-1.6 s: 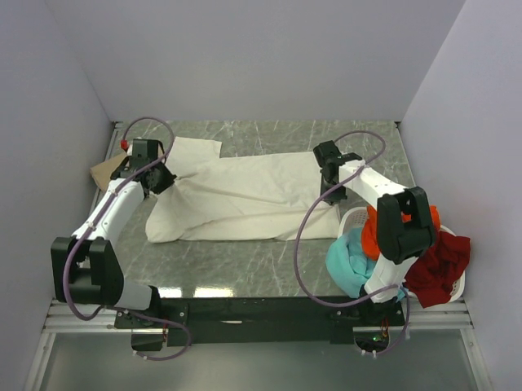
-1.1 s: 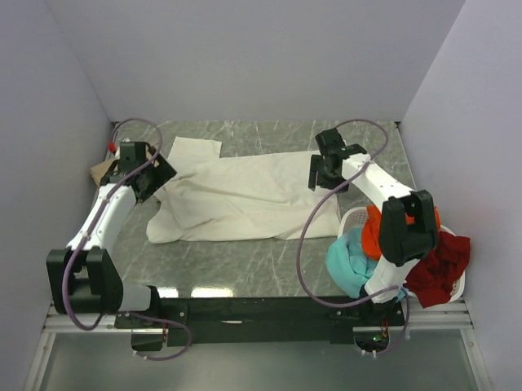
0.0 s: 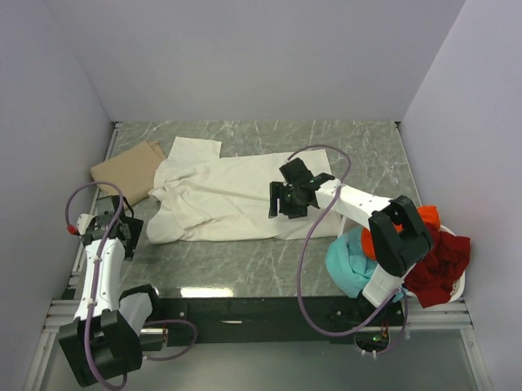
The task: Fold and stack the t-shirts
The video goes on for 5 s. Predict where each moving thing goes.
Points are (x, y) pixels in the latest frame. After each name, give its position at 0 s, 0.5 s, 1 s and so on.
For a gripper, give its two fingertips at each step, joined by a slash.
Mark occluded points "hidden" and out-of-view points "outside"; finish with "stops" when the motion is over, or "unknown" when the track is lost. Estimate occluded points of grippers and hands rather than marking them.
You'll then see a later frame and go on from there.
robot's left gripper: (132, 251)/(137, 231) (140, 252)/(144, 240) (144, 245)/(150, 233) (154, 234)/(154, 234) (137, 222)/(137, 222) (123, 226)/(130, 215) (143, 233)/(150, 222) (147, 230)/(154, 220) (151, 223)/(159, 213) (155, 219)/(163, 210) (167, 233)/(174, 223)
robot's right gripper: (270, 216)/(288, 217) (270, 221)/(288, 223) (269, 223)/(287, 224) (269, 222)/(286, 223) (273, 224)/(290, 225) (279, 229)/(297, 230) (237, 207)/(254, 205) (204, 214)/(217, 211) (214, 217)/(228, 215) (243, 207)/(256, 207) (236, 229)/(252, 225)

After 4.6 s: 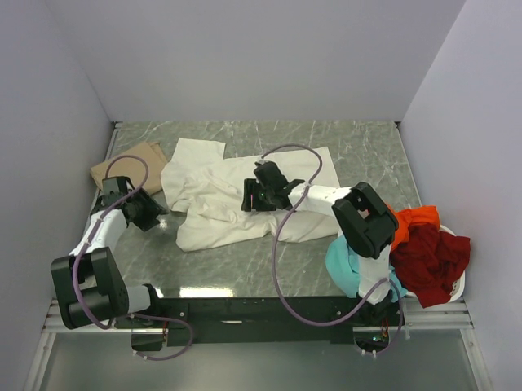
robot's left gripper: (159, 221)/(167, 212) (164, 234)/(171, 224) (169, 240)/(174, 232) (186, 248)/(189, 245) (192, 249)/(199, 241) (200, 249)/(200, 249) (189, 237)/(191, 235) (179, 238)/(189, 231) (177, 222)/(185, 217) (179, 216)/(186, 211) (186, 209)/(186, 209)
robot's right gripper: (243, 209)/(258, 208) (231, 237)/(247, 232) (231, 229)/(244, 226) (238, 220)/(251, 218) stops

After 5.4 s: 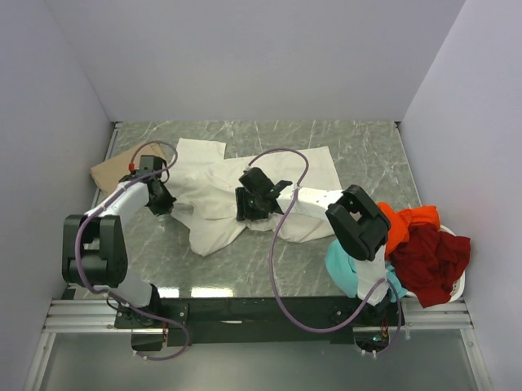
robot's left gripper: (170, 211)/(170, 211) (160, 217)/(160, 217) (157, 214)/(171, 204) (171, 235)/(188, 221) (177, 234)/(193, 222) (179, 234)/(190, 227) (184, 228)/(184, 228) (176, 233)/(180, 231) (181, 236)/(194, 227) (187, 241)/(196, 233) (189, 240)/(190, 239)
robot's right gripper: (239, 219)/(252, 218) (239, 219)/(252, 218) (234, 227)/(251, 222) (210, 249)/(227, 241) (215, 248)/(226, 243) (226, 242)/(227, 242) (231, 238)/(232, 238) (228, 246)/(233, 245) (225, 244)/(236, 241) (227, 237)/(238, 235) (228, 227)/(239, 226)

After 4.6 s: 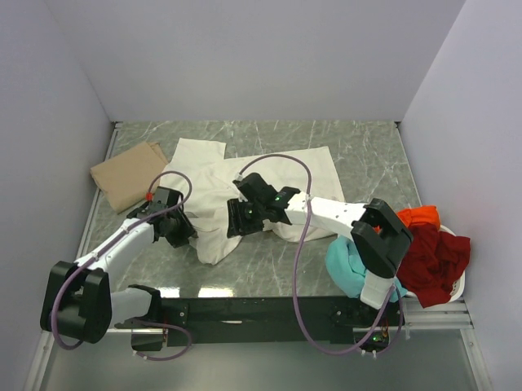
robot's left gripper: (189, 241)/(196, 236) (186, 240)/(188, 239) (176, 246)/(177, 245) (175, 248)/(177, 246) (186, 248)/(188, 247) (194, 256)/(196, 255) (197, 265)/(199, 264) (194, 266)/(195, 265) (192, 230)/(193, 229) (186, 228)/(186, 228) (179, 222)/(179, 222)
robot's right gripper: (228, 235)/(239, 233) (230, 224)/(241, 223) (236, 223)/(247, 222) (236, 223)/(247, 222) (235, 220)/(245, 218) (234, 220)/(245, 218) (234, 220)/(245, 218) (234, 221)/(245, 219) (230, 222)/(241, 220) (225, 241)/(236, 237) (211, 255)/(221, 251)

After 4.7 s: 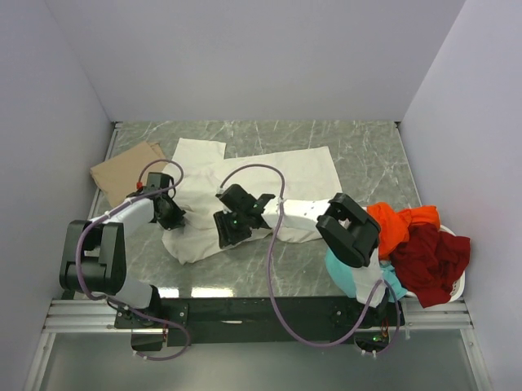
white t-shirt: (245, 200) (243, 203) (242, 204) (242, 204) (242, 204) (240, 208) stops
robot's left gripper: (183, 224)/(183, 224) (175, 223)/(175, 223) (164, 226)/(164, 226) (160, 211)/(161, 210) (185, 242)/(185, 242) (178, 248)/(178, 248) (166, 252)/(166, 252) (162, 231)/(162, 231) (166, 241)/(166, 241) (168, 244)/(168, 244) (169, 247)/(169, 247)
robot's right gripper: (220, 247)/(231, 243) (205, 263)/(215, 258) (195, 275)/(204, 270) (206, 251)/(217, 246) (249, 225)/(260, 223) (245, 229)/(255, 227) (245, 242)/(255, 241) (208, 214)/(219, 211) (194, 232)/(203, 228) (190, 232)/(199, 228) (195, 229)/(196, 229)

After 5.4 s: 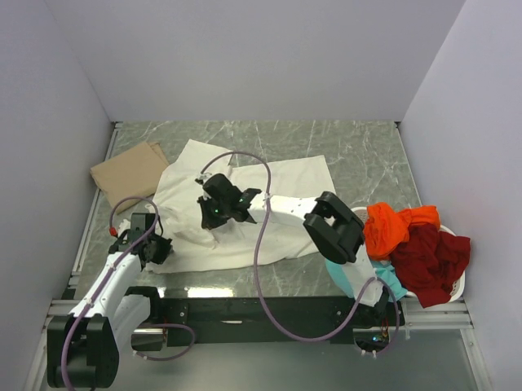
white t-shirt: (238, 212) (238, 212) (238, 212) (238, 212) (238, 212) (237, 210) (228, 219) (223, 223) stops
robot's left gripper: (170, 250)/(170, 250) (170, 252)/(170, 252) (169, 253)/(169, 253) (157, 232)/(157, 232) (188, 227)/(188, 227) (182, 229)/(182, 229) (162, 231)/(162, 231) (146, 235)/(146, 235) (152, 227)/(152, 227) (168, 235)/(168, 235) (165, 236)/(165, 236)
robot's right gripper: (202, 226)/(202, 226) (207, 213)/(207, 213) (220, 215)/(220, 215) (233, 208)/(250, 205) (273, 230)/(289, 230) (268, 229)/(283, 230) (257, 252)/(273, 251) (280, 252)/(298, 251) (292, 249)/(310, 250) (296, 242)/(310, 243) (304, 246)/(304, 246)

